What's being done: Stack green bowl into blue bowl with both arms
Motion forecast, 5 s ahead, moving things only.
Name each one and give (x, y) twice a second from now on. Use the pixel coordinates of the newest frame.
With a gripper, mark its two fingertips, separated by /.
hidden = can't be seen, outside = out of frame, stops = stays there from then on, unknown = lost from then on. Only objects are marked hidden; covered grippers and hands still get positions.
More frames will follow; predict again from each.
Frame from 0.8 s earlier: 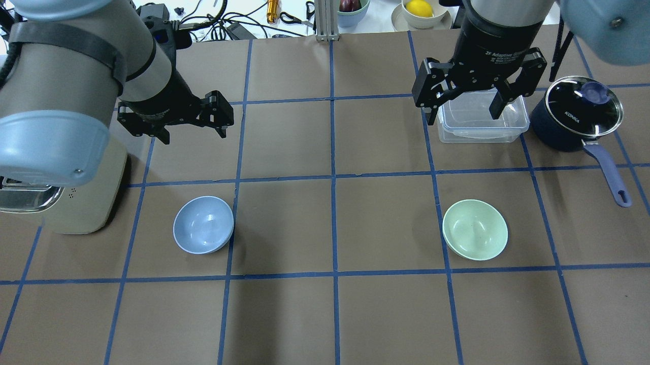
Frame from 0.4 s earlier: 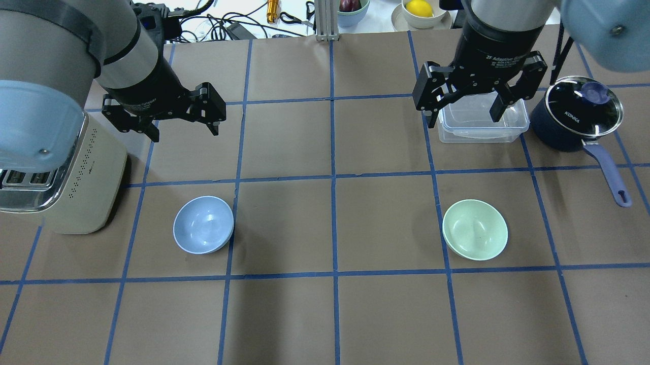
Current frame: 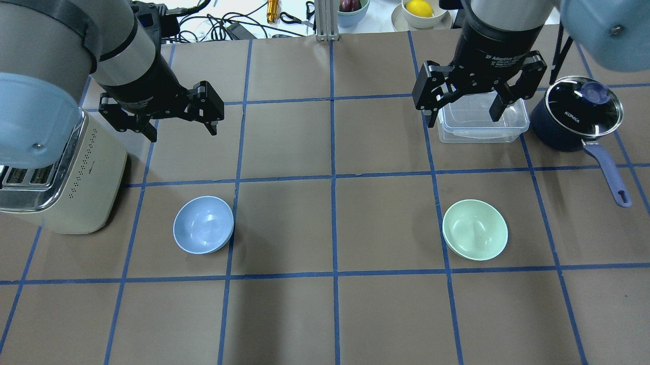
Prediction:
blue bowl: (203, 224) (203, 224) (203, 224) (203, 224) (211, 223) (223, 220) (268, 208) (315, 195) (342, 187) stops
green bowl: (474, 229) (474, 229) (474, 229) (474, 229) (474, 229) (474, 229) (474, 229) (474, 229) (473, 229) (464, 214) (429, 181)
robot's left gripper: (157, 137)/(212, 130) (181, 176)/(229, 170) (205, 217)/(245, 211) (210, 227)/(248, 221) (221, 229)/(244, 226) (244, 213)/(246, 212) (312, 182)/(314, 181) (350, 172)/(352, 171) (323, 157)/(348, 151) (264, 133)/(306, 128) (189, 132)/(238, 129)
robot's right gripper: (431, 122)/(489, 117) (430, 121)/(489, 116) (429, 121)/(488, 117) (429, 121)/(487, 117) (462, 115)/(519, 113) (527, 122)/(581, 122) (510, 173)/(556, 174) (487, 214)/(527, 214) (492, 220)/(512, 220) (497, 213)/(499, 213) (462, 181)/(464, 182)

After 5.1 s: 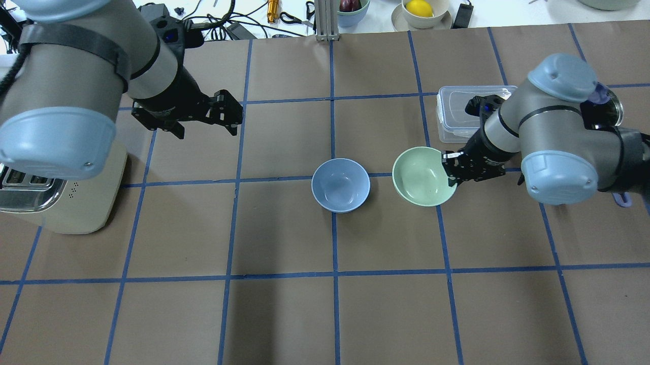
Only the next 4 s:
green bowl: (424, 176) (358, 172) (340, 180) stops
robot's left gripper: (183, 133)/(232, 129) (156, 131)/(208, 127) (150, 131)/(203, 125) (149, 132)/(202, 126) (148, 134)/(201, 128) (148, 134)/(201, 128) (148, 131)/(201, 125) (142, 128)/(197, 122) (115, 111)/(173, 105)
robot's right gripper: (454, 178)/(456, 178) (389, 171)/(391, 171) (374, 178)/(377, 178) (368, 172)/(381, 175) (366, 123)/(409, 128) (378, 87)/(430, 91) (424, 100)/(480, 99) (450, 113)/(508, 110) (451, 103)/(508, 97)

